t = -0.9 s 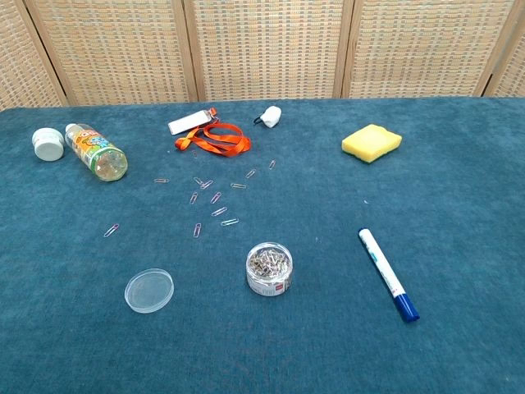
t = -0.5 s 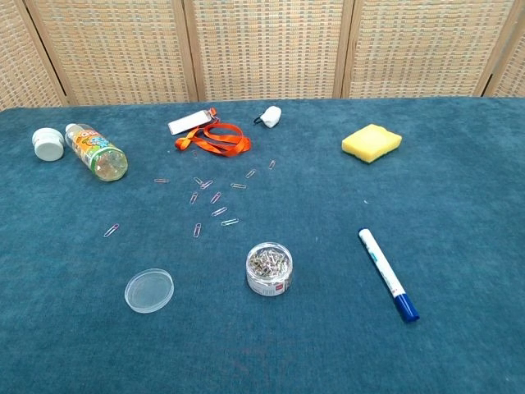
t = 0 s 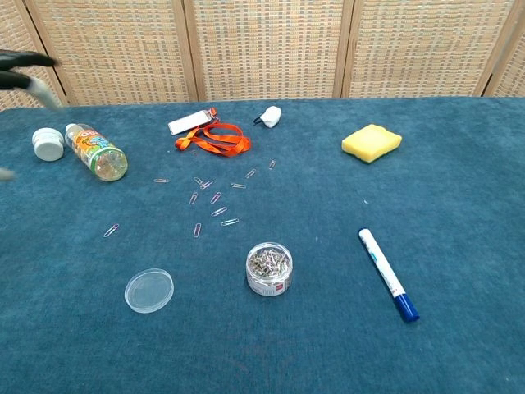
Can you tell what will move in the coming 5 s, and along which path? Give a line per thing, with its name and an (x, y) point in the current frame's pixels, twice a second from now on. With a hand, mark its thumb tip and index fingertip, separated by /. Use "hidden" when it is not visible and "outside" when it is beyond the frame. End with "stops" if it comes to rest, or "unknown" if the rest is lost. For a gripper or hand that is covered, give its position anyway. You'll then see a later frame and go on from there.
pink metallic paper clip: (197, 231) (197, 231) (197, 231) (197, 231) (194, 230) (185, 230) (191, 208) (220, 216) (244, 244) (258, 262) (262, 263)
five-fingered robot hand: (13, 175)/(61, 109) (129, 195)/(162, 167) (170, 219)/(197, 204) (183, 234)/(208, 222) (185, 236)/(202, 228) (183, 231)/(189, 228) (189, 208)/(192, 207) (219, 216)/(222, 214) (241, 244)/(245, 241) (250, 259)/(307, 223) (182, 190)/(249, 94)

